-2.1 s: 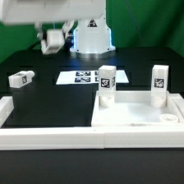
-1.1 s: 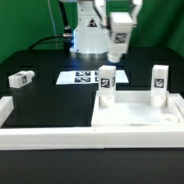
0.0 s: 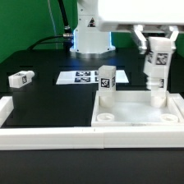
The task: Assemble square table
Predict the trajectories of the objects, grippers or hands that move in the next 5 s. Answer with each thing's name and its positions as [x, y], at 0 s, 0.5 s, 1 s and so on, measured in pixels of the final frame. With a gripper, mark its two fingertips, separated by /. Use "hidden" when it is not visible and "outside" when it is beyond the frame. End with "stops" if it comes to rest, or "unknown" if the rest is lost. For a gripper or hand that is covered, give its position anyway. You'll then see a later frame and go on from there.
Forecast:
white table leg: [158, 61] [156, 68] [154, 75] [165, 85] [172, 90] [174, 95] [175, 100] [174, 100] stops
gripper: [149, 51]/[164, 52] [168, 51]/[182, 50] [144, 67]/[159, 66] [156, 76]/[171, 75] [164, 82]/[178, 80] [165, 89]/[180, 87] [167, 93]/[182, 91] [159, 94]/outside [157, 94]/outside [156, 85]/outside [162, 88]/outside

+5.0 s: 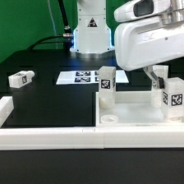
gripper: [162, 88]/outside [156, 91]/outside [158, 97]/outside [164, 94]/[181, 92] [169, 93]/outside [174, 93]/outside [177, 94]/outside [167, 94]/outside [155, 97]/outside [165, 96]/outside [166, 94]/[182, 96]

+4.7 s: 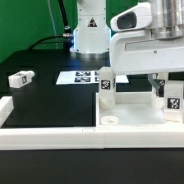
gripper: [165, 96]/[182, 95] [168, 94]/[180, 97] [176, 94]/[182, 98] [164, 93]/outside [161, 96]/outside [169, 96]/outside [168, 96]/outside [168, 95]/[180, 98] [170, 94]/[178, 98] [178, 94]/[179, 99] [171, 93]/outside

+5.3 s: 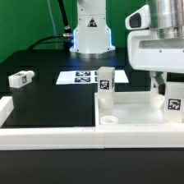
gripper: [164, 94]/outside [158, 95]/outside [167, 95]/outside [172, 94]/[181, 98] [177, 93]/[178, 99] [176, 90]/[178, 101] [158, 67]/[162, 74] [148, 68]/[155, 73] [109, 52]/[123, 51] [91, 55]/[116, 50] [36, 60]/[62, 56]

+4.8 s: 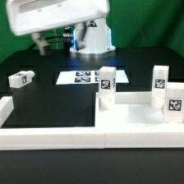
white table leg: [21, 79] [21, 79] [21, 79] [21, 79] [21, 79] [21, 79] [21, 79] [21, 79] [22, 80] [22, 72] [21, 62]
gripper: [52, 54]/[79, 50] [37, 60]/[63, 56] [26, 70]/[46, 69] [19, 76]/[38, 75] [1, 71]/[20, 71] [5, 70]/[23, 69] [7, 76]/[23, 77] [12, 79]/[28, 80] [16, 79]/[24, 80] [17, 79]/[24, 80] [16, 60]/[25, 60]

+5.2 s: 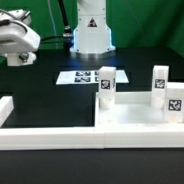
white table leg: [21, 58] [34, 54] [46, 49] [61, 48] [79, 51] [85, 65] [93, 75] [101, 85] [107, 94] [108, 96] [109, 98]
gripper: [15, 59]/[24, 58] [29, 49]/[40, 49] [35, 39]/[48, 38] [57, 41]/[72, 41] [72, 43]/[88, 42] [74, 54]/[89, 53] [107, 79]/[123, 80] [100, 81]/[117, 81] [102, 86]/[118, 87] [102, 89]/[118, 90] [93, 89]/[127, 91]

